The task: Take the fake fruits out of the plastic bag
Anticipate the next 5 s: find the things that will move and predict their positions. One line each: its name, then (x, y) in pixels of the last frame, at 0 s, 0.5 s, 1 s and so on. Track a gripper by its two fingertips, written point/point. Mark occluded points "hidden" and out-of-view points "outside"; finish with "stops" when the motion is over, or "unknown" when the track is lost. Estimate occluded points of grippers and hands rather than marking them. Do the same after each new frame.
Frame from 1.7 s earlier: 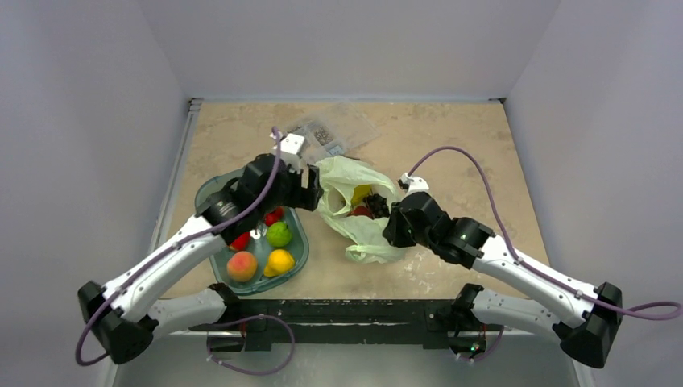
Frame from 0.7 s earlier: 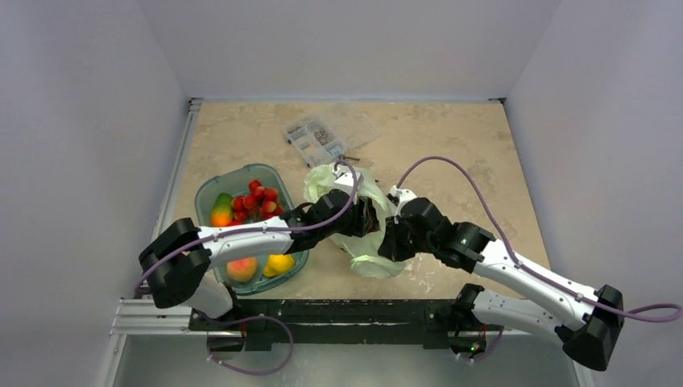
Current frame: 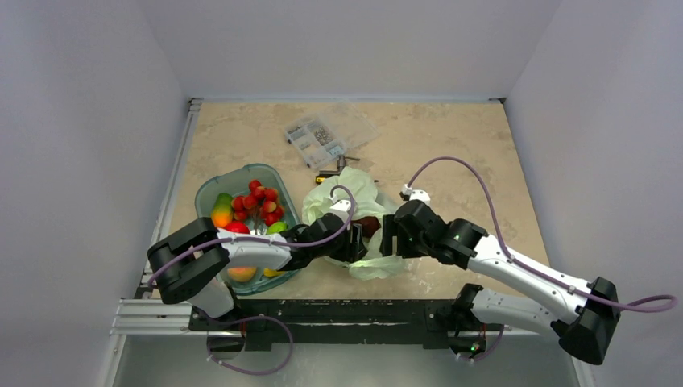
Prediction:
dark red apple: (367, 227) (367, 227) (367, 227) (365, 227) (365, 224) (367, 223) (369, 223) hidden (368, 226) (361, 224) (338, 221)
robot's left gripper: (353, 248)/(367, 252) (353, 246)/(368, 251) (348, 228)/(372, 233) (347, 212)/(371, 215) (353, 215)/(372, 219) (350, 218)/(370, 224) (353, 213)/(378, 222) (359, 215)/(381, 224) (358, 220)/(378, 230) (360, 217)/(378, 229) (309, 207)/(331, 219)
robot's right gripper: (381, 248)/(406, 247) (367, 227)/(398, 228) (385, 241)/(394, 241) (367, 259)/(391, 256) (368, 254)/(394, 254) (380, 245)/(394, 246) (383, 245)/(389, 245) stops

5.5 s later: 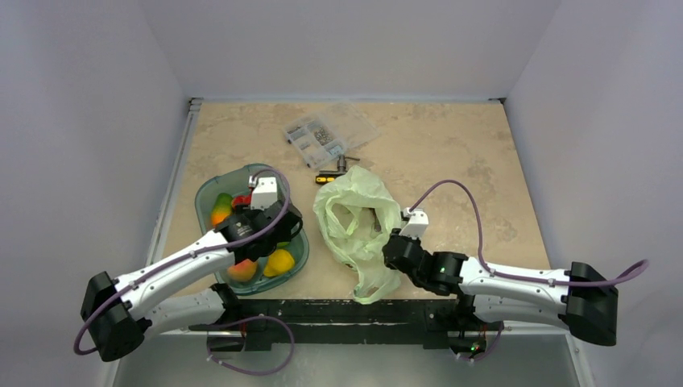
robot's left gripper: (251, 228)/(279, 226) (245, 244)/(273, 236) (248, 229)/(282, 218) (319, 217)/(343, 216) (373, 227)/(384, 227) (367, 217)/(373, 216) (372, 211)/(379, 209) (380, 204)/(382, 203) (372, 212)/(373, 212) (375, 217)/(376, 217) (370, 219)/(370, 219)

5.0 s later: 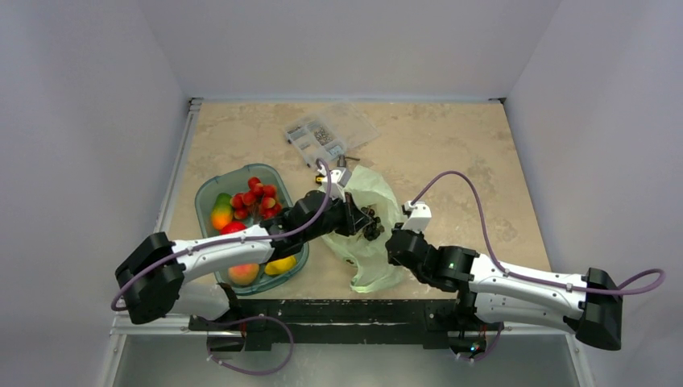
bunch of black grapes: (370, 223) (370, 226) hidden hidden hidden hidden (263, 219) (264, 218) hidden hidden hidden
robot's left gripper: (370, 219)/(371, 219) (361, 222)/(361, 222) (302, 196)/(303, 197) (255, 209)/(256, 210) (240, 216)/(270, 211) (311, 214)/(333, 216) (373, 230)/(383, 233) (382, 215)/(387, 216) (389, 192)/(396, 193) (363, 187)/(380, 190) (355, 196)/(375, 202)

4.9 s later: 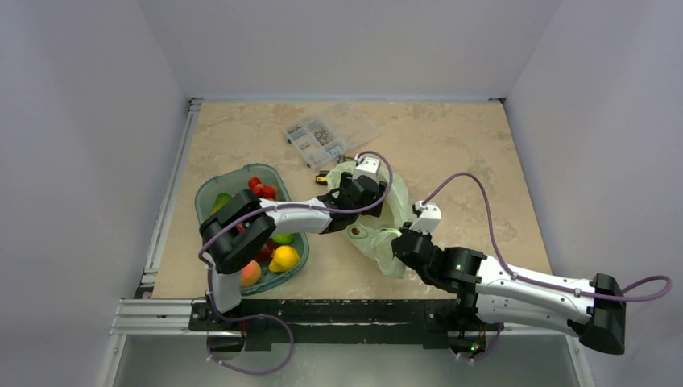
light green plastic bag: (370, 215) (372, 217) (376, 220) (369, 219) (363, 225) (360, 227) (366, 225) (375, 222) (376, 217) (369, 214) (368, 215)
robot's left gripper: (355, 194)/(377, 200) (362, 194)/(362, 194) (339, 194)/(339, 194) (315, 201)/(322, 203) (306, 202)/(326, 209) (305, 216)/(327, 224) (286, 195)/(307, 201) (331, 192)/(343, 199) (328, 176)/(343, 182) (359, 240)/(364, 247) (369, 218)/(378, 223)
robot's right gripper: (393, 241)/(394, 241) (392, 244)/(393, 245) (406, 246)/(407, 246) (396, 241)/(397, 242) (391, 243)/(392, 243) (390, 243)/(391, 243) (385, 241)/(387, 241) (407, 237)/(408, 237) (403, 232)/(404, 233) (390, 234)/(391, 234) (385, 239)/(386, 239)

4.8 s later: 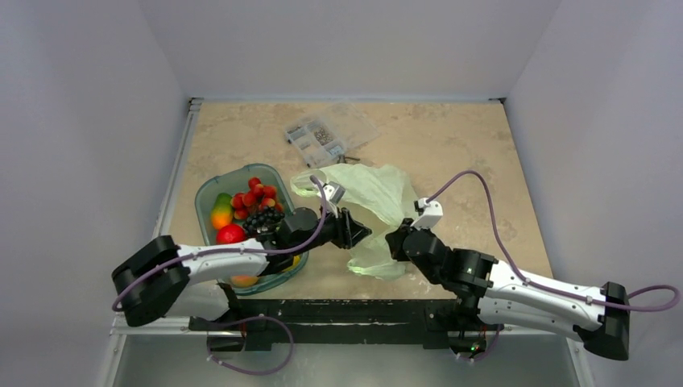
yellow starfruit: hidden hidden (380, 198) (382, 196) hidden hidden (388, 216) (390, 213) (394, 208) stops
robot's left gripper: (363, 226)/(370, 230) (377, 203)/(393, 207) (369, 197)/(396, 195) (377, 198)/(398, 192) (383, 193)/(398, 190) (377, 194)/(390, 194) (378, 199)/(381, 200) (382, 213)/(393, 217) (388, 206)/(408, 214) (397, 208)/(415, 215) (391, 210)/(406, 216)

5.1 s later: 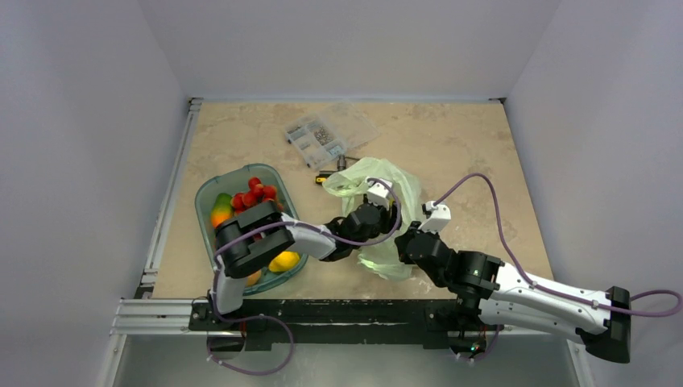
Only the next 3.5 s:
light green plastic bag: (380, 214) (383, 211) (395, 205) (403, 200) stops
yellow starfruit: (388, 207) (365, 207) (316, 205) hidden hidden (264, 264) stops
robot's left gripper: (390, 207)/(405, 214) (373, 205)/(387, 212) (314, 205)/(330, 213) (244, 234)/(263, 230) (238, 238)/(261, 232) (230, 224)/(266, 215) (209, 195)/(245, 195) (168, 181)/(205, 187)
robot's right gripper: (396, 238)/(397, 239) (397, 239)/(398, 239) (412, 228)/(413, 228) (410, 224)/(412, 225) (409, 223)/(414, 224) (396, 212)/(428, 218) (413, 183)/(449, 187) (468, 157)/(507, 160)

